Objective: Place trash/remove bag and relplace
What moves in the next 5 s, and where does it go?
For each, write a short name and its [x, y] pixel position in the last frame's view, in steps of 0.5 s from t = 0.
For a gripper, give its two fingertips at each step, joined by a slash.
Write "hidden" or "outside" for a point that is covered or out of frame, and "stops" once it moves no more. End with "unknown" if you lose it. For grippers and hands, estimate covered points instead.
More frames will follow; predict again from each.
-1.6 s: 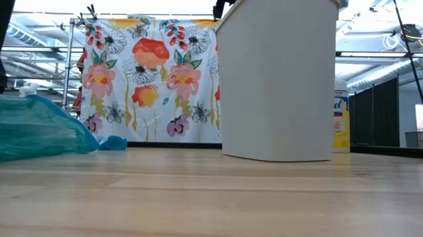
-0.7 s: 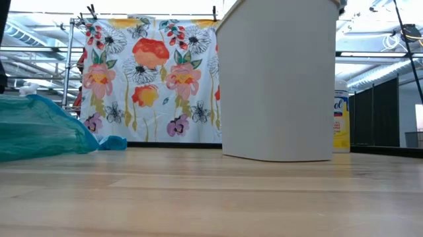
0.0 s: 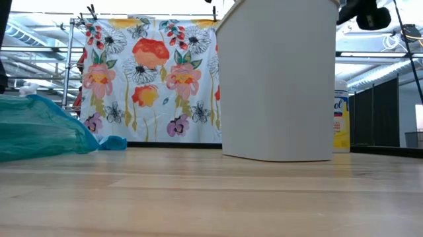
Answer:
robot's left gripper: outside outside outside outside outside outside outside outside outside [240, 8]/[240, 8] [240, 6]/[240, 6]
robot's right gripper: [336, 24]/[336, 24] outside [324, 27]/[324, 27] [336, 28]/[336, 28] [299, 3]/[299, 3] outside outside outside outside outside outside

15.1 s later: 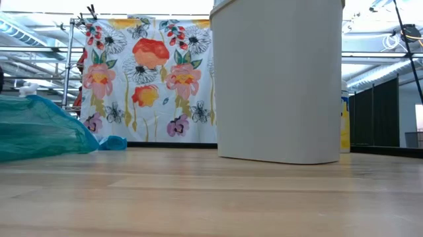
robot's right gripper: outside outside outside outside outside outside outside outside outside [286, 6]/[286, 6] outside

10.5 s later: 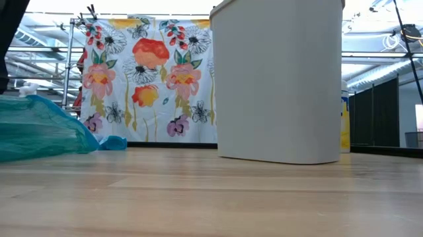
robot's right gripper: outside outside outside outside outside outside outside outside outside/[218, 0] outside outside

